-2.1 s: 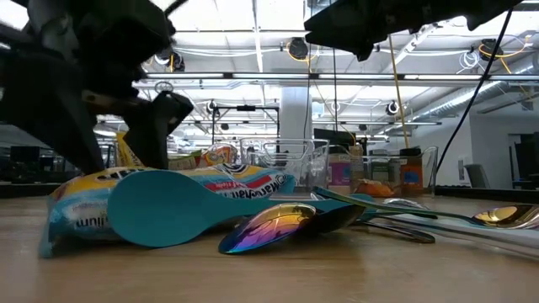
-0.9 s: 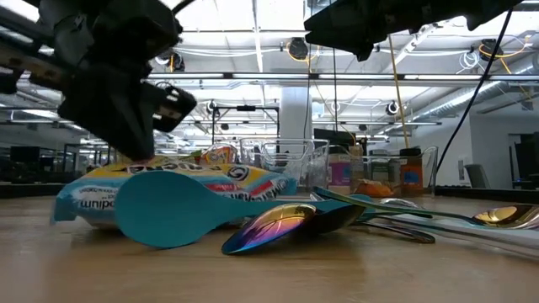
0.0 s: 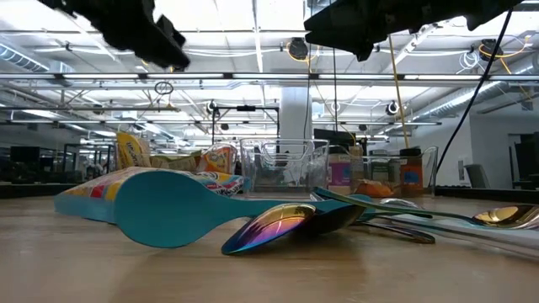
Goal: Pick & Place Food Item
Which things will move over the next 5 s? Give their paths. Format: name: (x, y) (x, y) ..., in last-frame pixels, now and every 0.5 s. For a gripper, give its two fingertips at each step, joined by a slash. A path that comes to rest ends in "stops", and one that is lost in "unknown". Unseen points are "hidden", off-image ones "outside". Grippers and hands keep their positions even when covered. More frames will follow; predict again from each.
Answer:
blue and yellow ramen packet: (152, 195) (152, 195) (152, 195) (154, 192) (172, 172) (184, 109) (184, 85) (180, 101) (180, 139) (179, 154) (178, 160)
robot's left gripper: (191, 65)/(186, 62) (202, 160)/(173, 161) (186, 174)/(164, 175) (178, 177)/(174, 177) (192, 152)/(192, 152) (200, 74)/(200, 74) (198, 54)/(198, 54) (192, 79)/(192, 79) (185, 117)/(185, 117) (186, 146)/(186, 146) (186, 153)/(186, 153)

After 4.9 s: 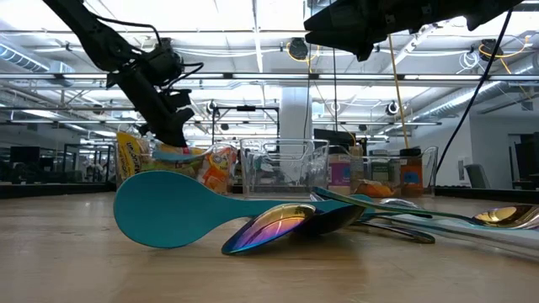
teal plastic spoon: (233, 209) (233, 209) (233, 209) (233, 209) (233, 209) (233, 209) (233, 209) (230, 206) (237, 167) (282, 33) (286, 89)
robot's left gripper: (186, 153)/(186, 153) (185, 139)/(188, 138) (190, 68)/(193, 62) (146, 5)/outside (127, 10)/outside (127, 21)/(117, 8) (126, 25)/(115, 11) (126, 25)/(116, 10) (126, 25)/(115, 10) (126, 25)/(115, 10) (127, 19)/(116, 4)
robot's right gripper: (304, 28)/(306, 39) (304, 28)/(306, 39) (304, 28)/(306, 39) (304, 28)/(306, 38) outside/(309, 11) (267, 99)/(252, 116) (217, 187)/(207, 200) (206, 200)/(198, 206) (183, 140)/(183, 140) outside (271, 67)/(271, 67)

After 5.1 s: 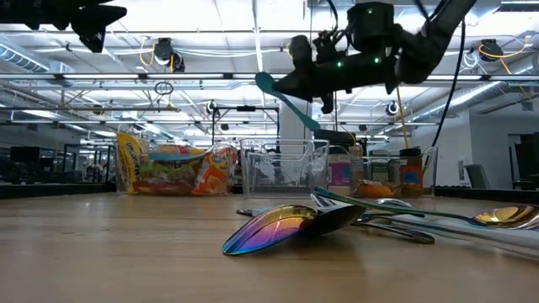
teal plastic spoon: (286, 100) (295, 133) (284, 187) stops
robot's left gripper: (128, 14)/outside (151, 5)/outside (158, 11)/outside (158, 11)/outside (158, 11)/outside (158, 11)/outside (159, 11)/outside (147, 28)/(136, 15) (134, 56)/(124, 47) (129, 81)/(118, 74) (123, 73)/(108, 65)
robot's right gripper: (275, 84)/(275, 84) (287, 120)/(287, 120) (281, 125)/(286, 127) (292, 62)/(296, 68) (396, 48)/(371, 66) (448, 174)/(409, 172) (472, 235)/(430, 225) (471, 237)/(461, 235) (469, 236)/(464, 235) (473, 233)/(471, 232) (466, 222)/(464, 222)

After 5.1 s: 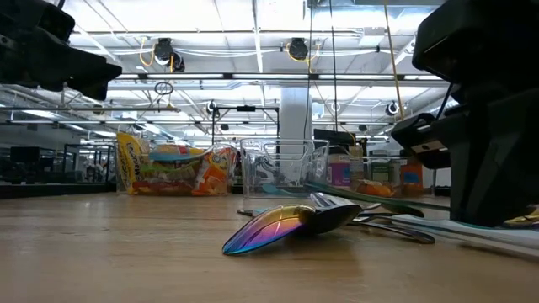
gold spoon with iridescent green handle: (440, 206) (440, 204) (438, 133) (371, 13) (304, 44) (289, 87) (296, 119) (295, 140) (294, 161) (292, 176) (291, 185)
robot's left gripper: (121, 71)/(105, 63) (115, 66)/(97, 57) (122, 69)/(106, 61) stops
robot's right gripper: (466, 221)/(463, 221) (464, 219)/(461, 219) (448, 148)/(445, 148) outside (270, 44)/(270, 44) (288, 93)/(289, 93) (288, 138)/(289, 138) (289, 147)/(289, 147) (294, 156)/(295, 156) (292, 152)/(294, 152) (283, 132)/(292, 133)

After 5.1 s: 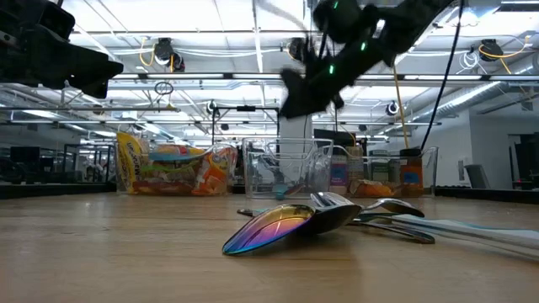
spoon with teal and white handle: (438, 224) (438, 224) (438, 224) (438, 224) (438, 224) (438, 224) (438, 224) (435, 218) (399, 189) (364, 160) (309, 129)
iridescent purple spoon: (318, 228) (318, 228) (318, 228) (318, 228) (318, 228) (318, 228) (318, 228) (318, 228) (324, 226) (331, 223) (336, 221)
silver spoon: (341, 210) (341, 210) (341, 210) (341, 210) (341, 210) (341, 210) (341, 210) (350, 211) (377, 217) (404, 222) (417, 226)
robot's right gripper: (281, 116)/(289, 117) (262, 8)/(264, 18) (292, 86)/(283, 93) (319, 149)/(307, 151) (337, 187)/(329, 191) (332, 187)/(323, 194) (329, 195)/(325, 198) (327, 196)/(326, 196) (303, 137)/(303, 137) (287, 91)/(287, 91) (263, 66)/(263, 66)

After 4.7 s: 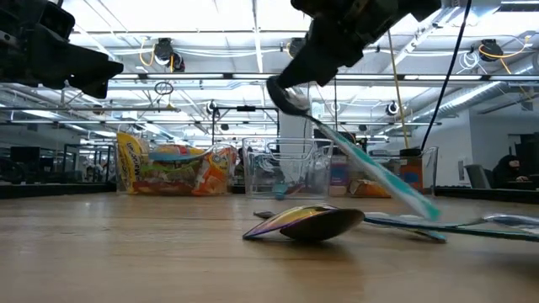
spoon with teal and white handle: (350, 149) (279, 110) (256, 59) (263, 59) (273, 90) (274, 122) (271, 143) (269, 155) (270, 161) (272, 173) (274, 184)
robot's right gripper: (282, 85)/(282, 85) (250, 49)/(250, 49) (252, 15)/(252, 15) (273, 19)/(273, 19) (285, 47)/(285, 47) (284, 85)/(284, 85) (277, 107)/(277, 107) (277, 114)/(277, 114) (278, 117)/(280, 117) (275, 105)/(281, 103) outside/(266, 3)

